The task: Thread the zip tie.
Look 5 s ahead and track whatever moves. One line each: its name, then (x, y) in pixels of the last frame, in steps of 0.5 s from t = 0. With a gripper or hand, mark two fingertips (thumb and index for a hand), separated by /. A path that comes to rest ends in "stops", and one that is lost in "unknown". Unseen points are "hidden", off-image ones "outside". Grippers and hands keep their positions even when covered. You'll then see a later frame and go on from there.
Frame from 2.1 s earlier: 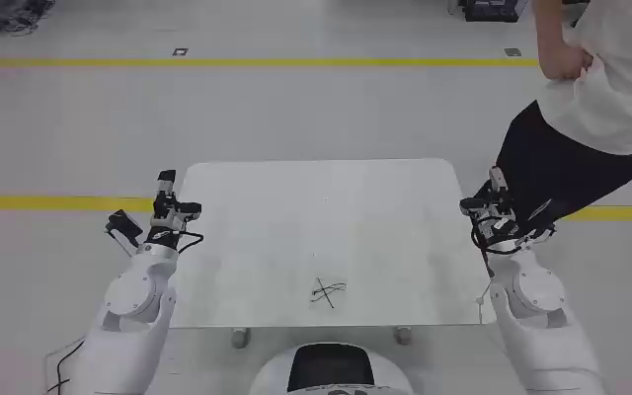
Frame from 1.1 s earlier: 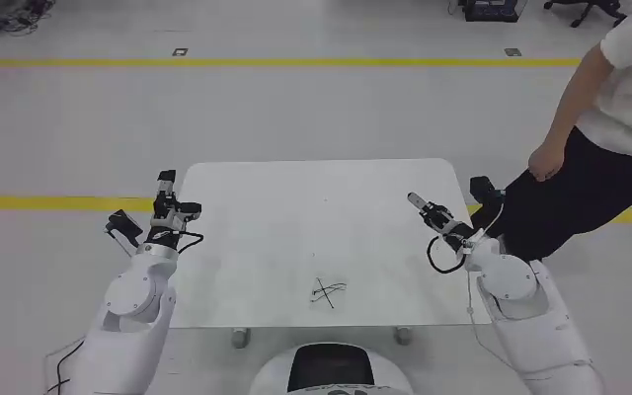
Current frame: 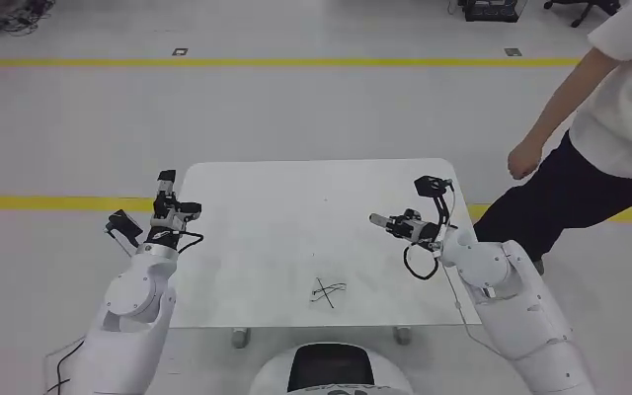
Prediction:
human hand: (511, 168)/(517, 178) (518, 173)/(526, 183) (526, 178)/(535, 188) (534, 184)/(544, 194) (533, 183)/(543, 193) (532, 182)/(542, 193) (539, 185)/(551, 197) outside (487, 99)/(487, 108) (516, 158)/(521, 168) (534, 193)/(543, 204)
robot's right gripper: (368, 217)/(404, 218) (343, 237)/(381, 224) (334, 248)/(370, 223) (325, 258)/(357, 227) (325, 264)/(353, 228) (319, 274)/(342, 233) (321, 290)/(341, 247) (320, 291)/(340, 248) (321, 295)/(339, 251) (321, 301)/(338, 256) (321, 301)/(337, 256)

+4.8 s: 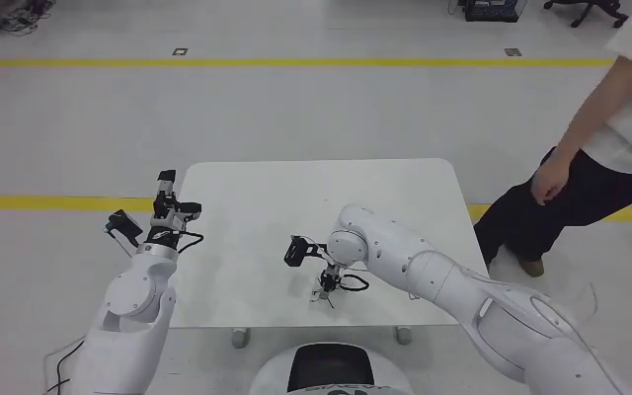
human hand: (533, 194)/(542, 204) (536, 191)/(545, 202) (538, 189)/(548, 200) (524, 173)/(531, 183) (505, 152)/(509, 162) (502, 150)/(505, 160) (591, 195)/(600, 205) (513, 150)/(517, 159) (571, 201)/(587, 215) (550, 172)/(555, 182) (580, 229)/(588, 240)
robot's right gripper: (321, 301)/(337, 256) (321, 301)/(337, 256) (322, 303)/(337, 257) (321, 306)/(337, 259) (321, 306)/(337, 259) (321, 312)/(340, 265) (316, 313)/(338, 268) (311, 311)/(335, 267) (310, 308)/(335, 265) (314, 306)/(337, 266) (320, 298)/(330, 281)

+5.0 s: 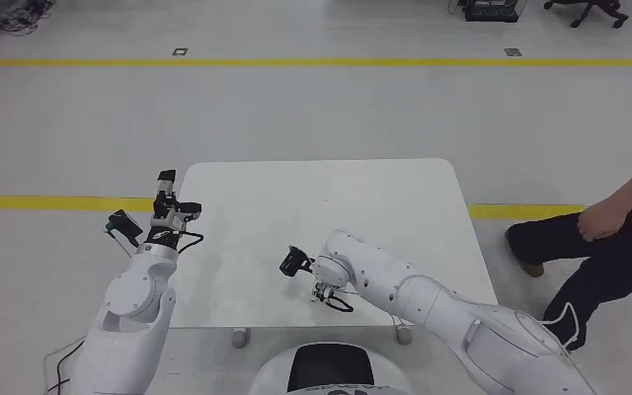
black zip tie: (328, 292) (328, 292) (328, 292) (328, 293) (327, 294) (327, 295) (326, 296) (326, 297) (332, 293) (341, 285) (345, 278)
robot's right gripper: (320, 298)/(330, 281) (321, 297)/(330, 283) (321, 301)/(328, 290) (322, 301)/(327, 293) (324, 296)/(324, 296) (323, 296)/(323, 295) (324, 295)/(324, 295) (325, 296)/(326, 296) (329, 290)/(329, 290) (343, 282)/(343, 282) (339, 277)/(340, 277)

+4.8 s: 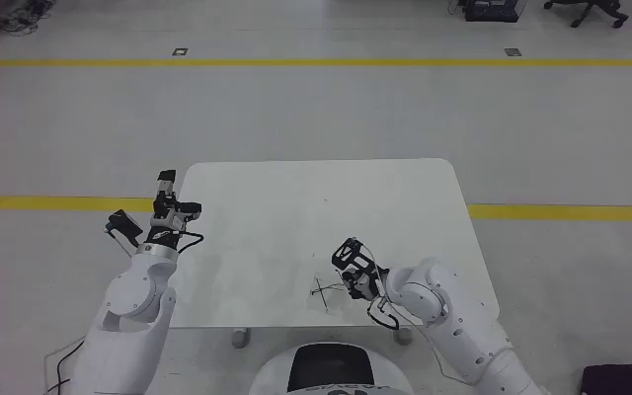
black zip tie: (343, 283) (348, 269) (350, 262) (354, 251) (357, 244) (357, 243) (355, 240) (349, 238) (344, 229) (340, 219) (336, 217)
robot's left gripper: (192, 205)/(168, 171) (192, 206)/(168, 171) (192, 205)/(168, 171) (192, 206)/(168, 171) (192, 206)/(168, 171) (199, 203)/(181, 170) (223, 206)/(231, 178) (234, 205)/(271, 198) (241, 203)/(299, 223) (244, 200)/(300, 227) (265, 202)/(312, 237)
robot's right gripper: (343, 282)/(343, 282) (346, 269)/(346, 269) (350, 262)/(350, 262) (356, 244)/(356, 244) (356, 241)/(356, 241) (356, 239)/(356, 239) (356, 238)/(356, 239) (348, 235)/(349, 235) (344, 229)/(344, 229) (340, 216)/(341, 216) (338, 214)/(338, 215)

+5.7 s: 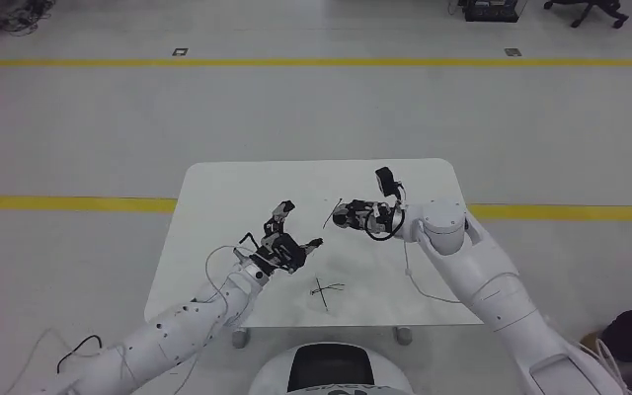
black zip tie: (332, 213) (330, 210) (328, 209) (327, 208) (326, 207) (325, 205) (324, 207) (322, 211) (318, 213) stops
robot's left gripper: (285, 199)/(321, 241) (297, 193)/(322, 239) (302, 188)/(322, 235) (302, 185)/(320, 232) (314, 197)/(321, 215) (318, 205)/(318, 207) (318, 206)/(318, 206) (316, 214)/(316, 214) (308, 210)/(308, 210) (310, 217)/(310, 218) (311, 219)/(311, 219)
robot's right gripper: (332, 210)/(332, 211) (330, 208)/(330, 208) (328, 206)/(328, 207) (322, 204)/(323, 205) (324, 202)/(324, 203) (325, 202)/(325, 203) (326, 202)/(326, 203) (340, 186)/(352, 218) (344, 186)/(355, 219) (355, 193)/(366, 218) (354, 202)/(365, 222)

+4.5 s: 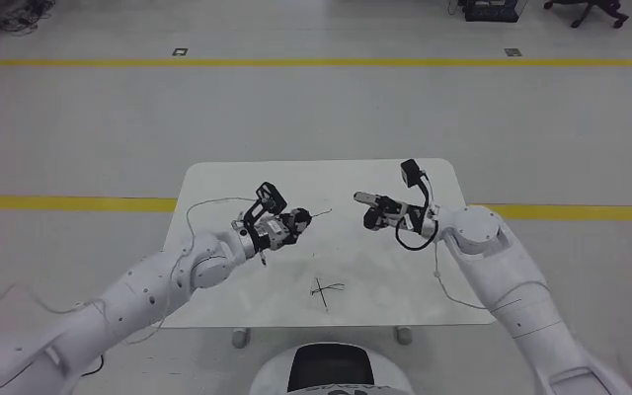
black zip tie: (315, 215) (317, 216) (320, 217) (322, 218) (332, 226) (337, 230) stops
robot's left gripper: (310, 217)/(310, 218) (311, 219)/(311, 219) (319, 225)/(319, 225) (317, 219)/(317, 219) (325, 227)/(325, 227) (329, 230)/(329, 230) (328, 232)/(328, 232) (329, 232)/(329, 232) (329, 232)/(329, 232) (331, 238)/(331, 228) (326, 248)/(326, 220)
robot's right gripper: (355, 193)/(366, 218) (354, 202)/(365, 222) (367, 212)/(368, 228) (364, 210)/(367, 227) (362, 215)/(361, 238) (359, 212)/(354, 240) (358, 214)/(351, 241) (354, 224)/(353, 231) (355, 228)/(355, 228) stops

